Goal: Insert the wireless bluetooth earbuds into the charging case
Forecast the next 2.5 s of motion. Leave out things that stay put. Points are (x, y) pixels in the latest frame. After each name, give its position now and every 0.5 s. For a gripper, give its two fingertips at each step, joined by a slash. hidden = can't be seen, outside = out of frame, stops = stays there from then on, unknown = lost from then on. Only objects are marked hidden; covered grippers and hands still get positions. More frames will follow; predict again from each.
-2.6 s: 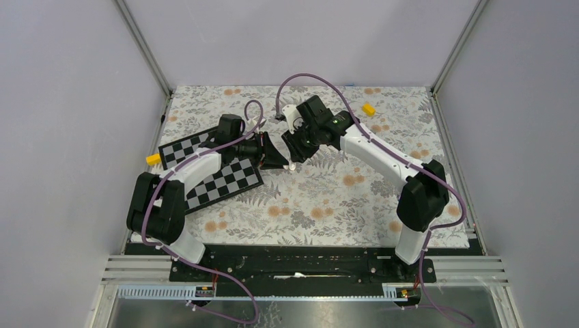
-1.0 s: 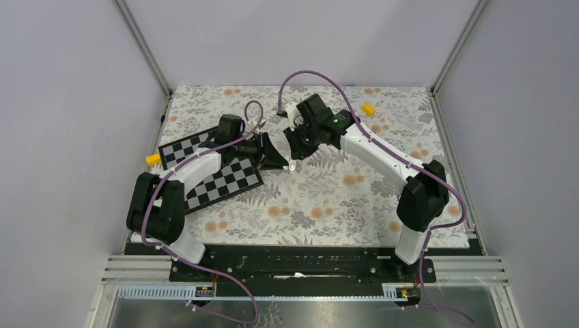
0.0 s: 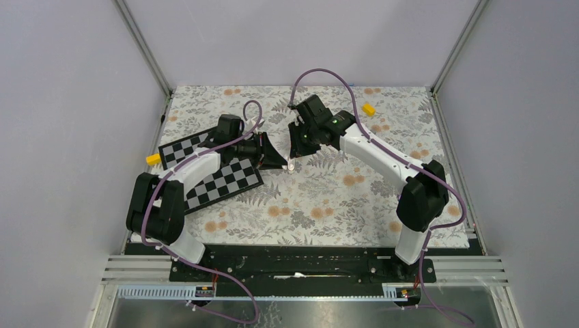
robot's right gripper: (291, 157)/(294, 156) (285, 157)/(294, 155) (302, 149)/(319, 148) (340, 154)/(359, 158) (339, 153)/(358, 157) (336, 153)/(357, 158)

